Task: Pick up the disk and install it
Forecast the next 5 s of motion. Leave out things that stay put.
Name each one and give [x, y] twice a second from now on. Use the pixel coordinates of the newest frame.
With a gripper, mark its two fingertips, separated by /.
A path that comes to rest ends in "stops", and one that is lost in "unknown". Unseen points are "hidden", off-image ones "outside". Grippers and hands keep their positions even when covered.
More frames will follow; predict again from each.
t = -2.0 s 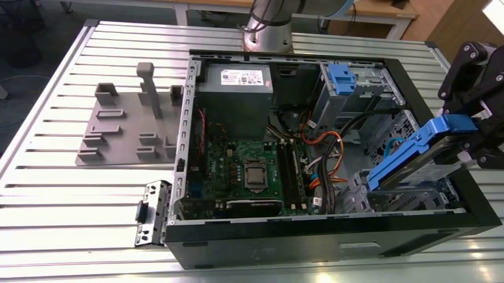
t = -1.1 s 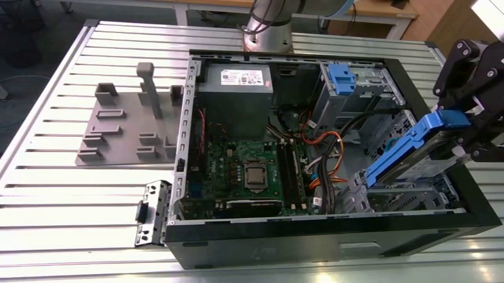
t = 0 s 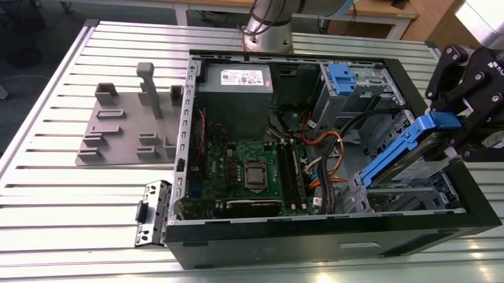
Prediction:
hard disk in blue caddy: [411, 155] [408, 158] [405, 161] [403, 163] [397, 168] [388, 178] [382, 187] stops
gripper: [419, 137]/[429, 156] [415, 141]/[424, 160] [411, 145]/[420, 163] [407, 149]/[415, 167] [405, 150]/[414, 168] [404, 147]/[416, 172] [404, 146]/[416, 173] [405, 152]/[413, 168] [408, 158]/[410, 162] [409, 160]/[409, 160] [412, 161]/[412, 161]

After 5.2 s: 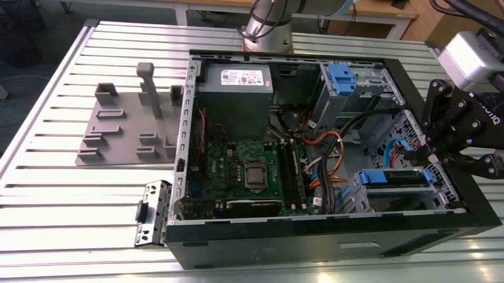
gripper: [416, 161]/[416, 161] [420, 158]/[420, 159] [423, 158]/[423, 158] [423, 158]/[423, 158] [423, 157]/[423, 158] [420, 151]/[427, 165] [419, 147]/[429, 167] [418, 143]/[428, 162] [419, 142]/[428, 161] [419, 140]/[428, 158] [418, 136]/[427, 153]

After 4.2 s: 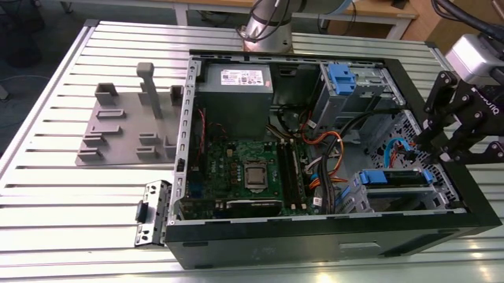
gripper: [419, 142]/[428, 161] [418, 138]/[428, 156] [418, 133]/[427, 150] [420, 135]/[430, 151] [420, 136]/[430, 153] [420, 136]/[430, 153] [422, 139]/[428, 150] [424, 143]/[426, 146] [424, 143]/[426, 146] [424, 143]/[426, 147] [423, 150]/[426, 153]

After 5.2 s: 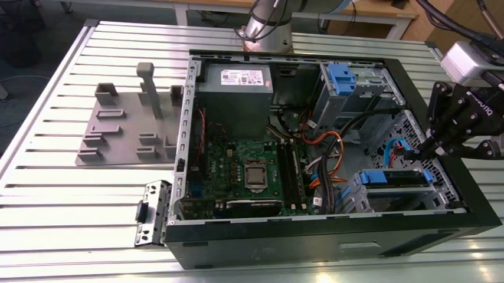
gripper: [422, 152]/[424, 156] [419, 156]/[421, 160] [419, 163]/[421, 167] [419, 165]/[421, 169] [418, 165]/[420, 168] [417, 165]/[419, 169] [415, 166]/[417, 170] [414, 166]/[415, 170] [410, 168]/[412, 171] stops

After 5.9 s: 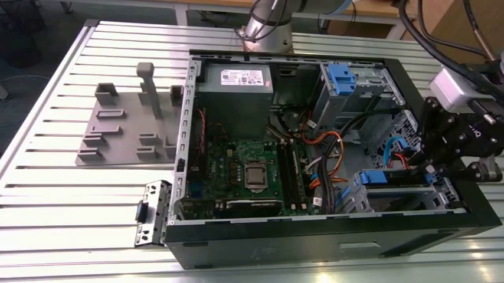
gripper: [412, 164]/[416, 171] [418, 161]/[421, 169] [423, 158]/[425, 163] [433, 152]/[433, 152] [433, 152]/[433, 152] [433, 151]/[433, 152] [430, 146]/[436, 157] [428, 142]/[438, 161] [419, 144]/[429, 162] [412, 146]/[421, 164] [410, 148]/[419, 167]

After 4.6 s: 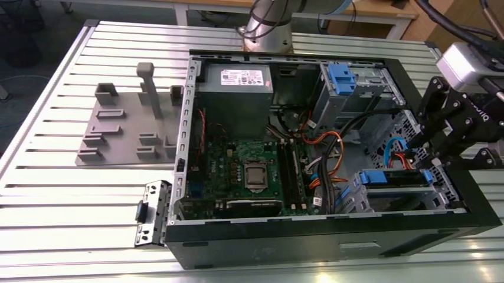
gripper: [411, 146]/[421, 165] [410, 148]/[419, 167] [410, 149]/[418, 165] [413, 156]/[415, 159] [412, 156]/[414, 159] [409, 158]/[410, 161] [406, 158]/[407, 161] [403, 160]/[405, 164] [403, 164]/[405, 167] stops

